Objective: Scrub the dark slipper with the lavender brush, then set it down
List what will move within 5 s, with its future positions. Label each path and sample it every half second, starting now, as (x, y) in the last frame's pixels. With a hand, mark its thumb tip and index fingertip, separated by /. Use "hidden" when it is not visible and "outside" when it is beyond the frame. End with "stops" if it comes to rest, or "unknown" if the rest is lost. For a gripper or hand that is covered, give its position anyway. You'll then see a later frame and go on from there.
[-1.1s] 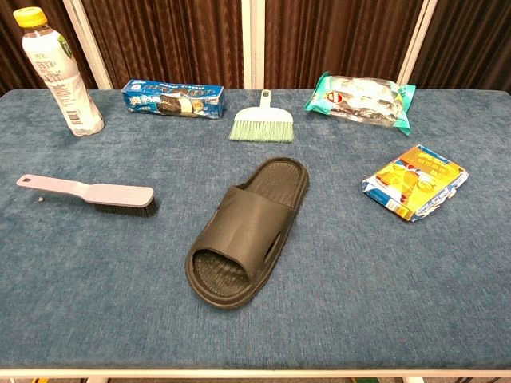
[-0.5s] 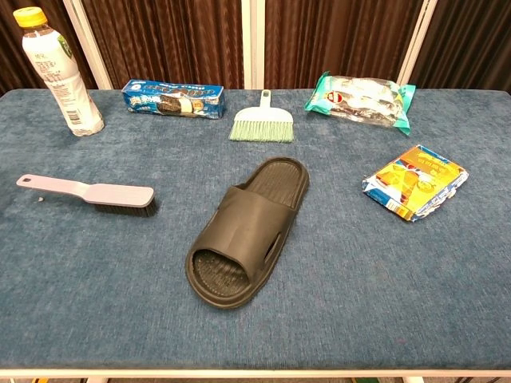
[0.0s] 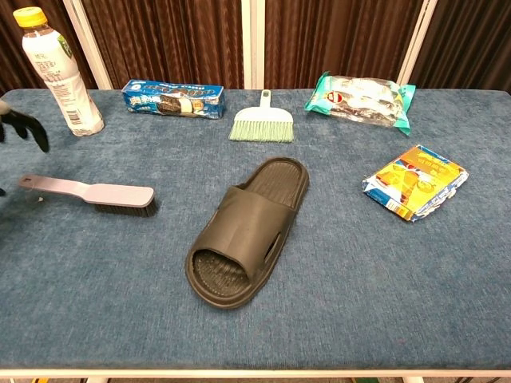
lavender brush: (94, 195) (94, 195) (94, 195) (99, 196) (101, 195) (106, 134) (120, 138) (157, 199) (190, 198) (198, 203) (192, 214)
left robot hand: (4, 193)/(46, 150) (33, 218)/(70, 183) (45, 220)/(75, 184) (54, 234)/(73, 210) (77, 221)/(70, 204) (89, 173)/(68, 152) (105, 166)/(87, 158) (134, 216)/(125, 203) (167, 210)/(156, 199) (174, 222)/(165, 213) (164, 228)/(162, 212)
right robot hand: outside outside outside outside outside outside (447, 155)/(382, 100) (342, 193)/(264, 147) (310, 198)/(253, 170) (300, 199)/(248, 175) (299, 199)/(248, 174)

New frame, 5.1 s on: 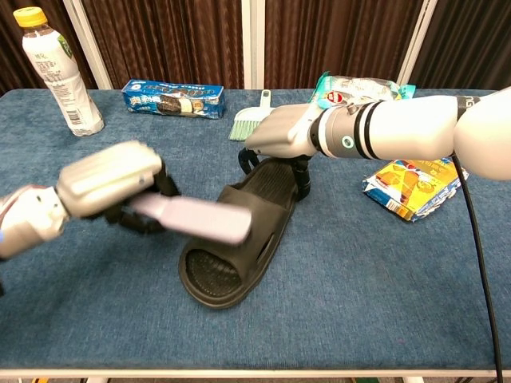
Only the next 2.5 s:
lavender brush: (191, 217) (195, 207) (193, 217) (187, 217) (155, 222) (116, 180)
left robot hand: (161, 228)/(161, 211) (171, 218)/(165, 206) (167, 227)/(164, 214) (164, 228)/(159, 214) (130, 233)/(126, 219) (92, 193)/(85, 181)
right robot hand: (299, 199)/(248, 173) (296, 198)/(246, 172) (295, 198)/(244, 173) (297, 199)/(246, 173) (315, 178)/(257, 140) (344, 135)/(274, 71)

